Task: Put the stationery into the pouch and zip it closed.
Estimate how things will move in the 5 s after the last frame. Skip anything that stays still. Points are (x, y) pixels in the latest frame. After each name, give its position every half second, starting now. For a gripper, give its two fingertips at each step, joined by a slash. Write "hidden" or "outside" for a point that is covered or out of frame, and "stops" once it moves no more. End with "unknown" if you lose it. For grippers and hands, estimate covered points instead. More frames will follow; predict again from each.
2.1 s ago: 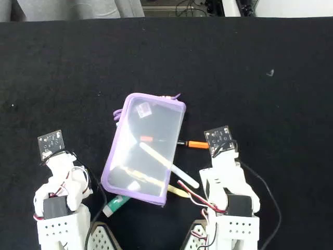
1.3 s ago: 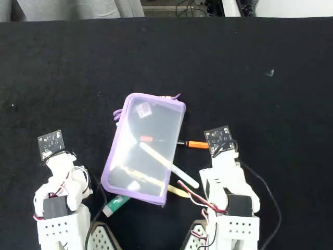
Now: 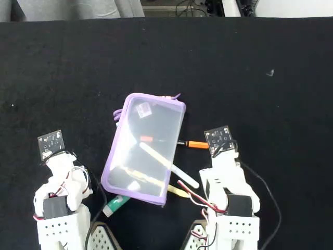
purple mesh zipper pouch: (145, 148) (145, 148) (145, 148) (145, 148) (145, 148) (145, 148) (149, 150) (172, 150) (196, 147) (199, 146) (199, 145)
green and white glue stick: (122, 199) (122, 199) (122, 199) (122, 199) (122, 199) (122, 199) (124, 202) (138, 216) (154, 231) (157, 233) (157, 233)
right gripper: (215, 154)/(220, 153) (209, 154)/(214, 152) (202, 150)/(208, 147) (189, 132)/(195, 128) (142, 124)/(149, 116) (119, 117)/(129, 107) (122, 122)/(130, 112) (136, 125)/(140, 114) (143, 123)/(147, 112) (138, 124)/(142, 113) (138, 123)/(141, 115)

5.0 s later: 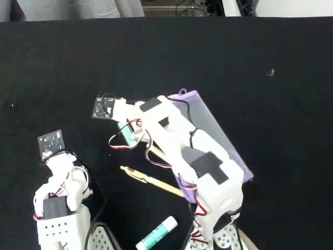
purple mesh zipper pouch: (199, 145) (198, 146) (194, 144) (182, 131) (164, 124) (140, 125) (126, 132) (130, 149) (134, 166) (142, 172) (151, 176)
left gripper: (63, 161)/(69, 160) (63, 161)/(69, 160) (63, 161)/(69, 160) (63, 161)/(69, 160) (63, 161)/(69, 160) (63, 161)/(69, 160) (63, 161)/(69, 160) (63, 161)/(69, 160) (63, 161)/(69, 160) (74, 162)/(79, 162) (86, 163)/(92, 164)
right gripper: (138, 123)/(141, 115) (137, 118)/(140, 114) (134, 84)/(138, 80) (134, 39)/(138, 34) (126, 22)/(130, 16) (106, 45)/(111, 39) (103, 64)/(108, 57) (126, 74)/(131, 68) (149, 84)/(154, 80) (163, 89)/(167, 85) (175, 93)/(179, 88)

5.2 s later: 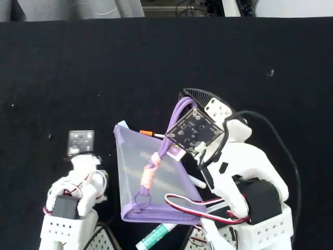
left gripper: (92, 164)/(97, 165) (93, 159)/(98, 161) (90, 151)/(95, 153) (79, 139)/(87, 141) (94, 168)/(115, 190) (107, 179)/(124, 210) (116, 181)/(124, 209) (138, 182)/(139, 210) (131, 182)/(139, 210) (123, 181)/(138, 210) (116, 181)/(137, 210)
right gripper: (180, 95)/(184, 90) (186, 95)/(190, 89) (190, 94)/(195, 89) stops

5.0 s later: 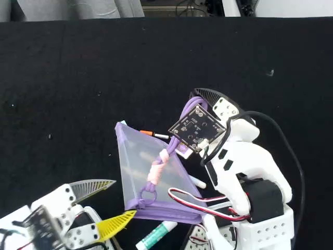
purple mesh zipper pouch: (157, 176) (155, 169) (153, 148) (156, 144) (157, 145) (161, 133) (166, 122) (172, 116) (179, 114) (182, 110) (191, 116)
orange capped pen: (174, 139) (175, 136) (180, 123) (187, 115) (187, 115) (196, 109) (206, 103) (212, 100) (216, 98) (220, 97) (220, 97)
left gripper: (116, 181)/(137, 210) (121, 178)/(137, 203) (112, 165)/(122, 174) (116, 164)/(127, 174) (117, 163)/(127, 173) (119, 153)/(127, 160) (120, 143)/(127, 146) (127, 136)/(135, 140) (136, 132)/(147, 139) (138, 127)/(150, 133) (148, 125)/(154, 128)
right gripper: (190, 94)/(195, 89) (190, 94)/(195, 89) (191, 94)/(195, 89) (192, 95)/(196, 90) (195, 100)/(198, 95) (197, 101)/(201, 96) (199, 102)/(203, 97) (204, 106)/(208, 102) (209, 112)/(213, 108) (211, 114)/(214, 111) (211, 114)/(214, 111)

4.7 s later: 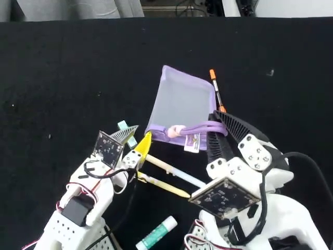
purple mesh zipper pouch: (182, 109) (198, 120) (198, 120) (195, 118) (195, 116) (194, 117) (192, 111) (191, 110) (186, 106) (185, 107) (189, 110)
left gripper: (139, 125)/(151, 131) (153, 124)/(157, 127) (150, 136)/(166, 147) (153, 145)/(177, 159) (152, 140)/(175, 154) (152, 140)/(175, 154) (148, 132)/(169, 147) (148, 132)/(164, 146) (143, 129)/(159, 137) (142, 131)/(158, 139) (142, 132)/(162, 146)
right gripper: (211, 114)/(214, 111) (211, 114)/(214, 111) (210, 107)/(213, 104) (194, 108)/(197, 105) (190, 110)/(194, 107) (183, 119)/(187, 115) (168, 135)/(172, 130) (162, 140)/(166, 136) (163, 143)/(166, 140) stops

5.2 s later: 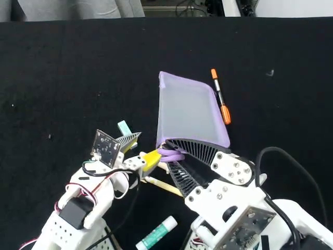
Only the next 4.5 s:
purple mesh zipper pouch: (191, 112) (188, 107) (190, 109) (189, 109) (193, 110) (196, 111) (199, 111) (206, 109) (189, 98) (181, 97)
left gripper: (142, 132)/(163, 148) (137, 124)/(161, 136) (152, 131)/(163, 142) (153, 130)/(159, 135) (154, 131)/(167, 142) (157, 132)/(169, 144) (161, 132)/(170, 143) (162, 126)/(165, 130) (145, 116)/(148, 120) (135, 115)/(138, 118)
right gripper: (162, 143)/(166, 140) (163, 143)/(166, 140) (163, 143)/(166, 140) (163, 144)/(167, 140) (164, 145)/(168, 141) (166, 146)/(170, 142) (168, 147)/(171, 143) (166, 145)/(170, 142) (187, 133)/(191, 126) (212, 116)/(218, 110)

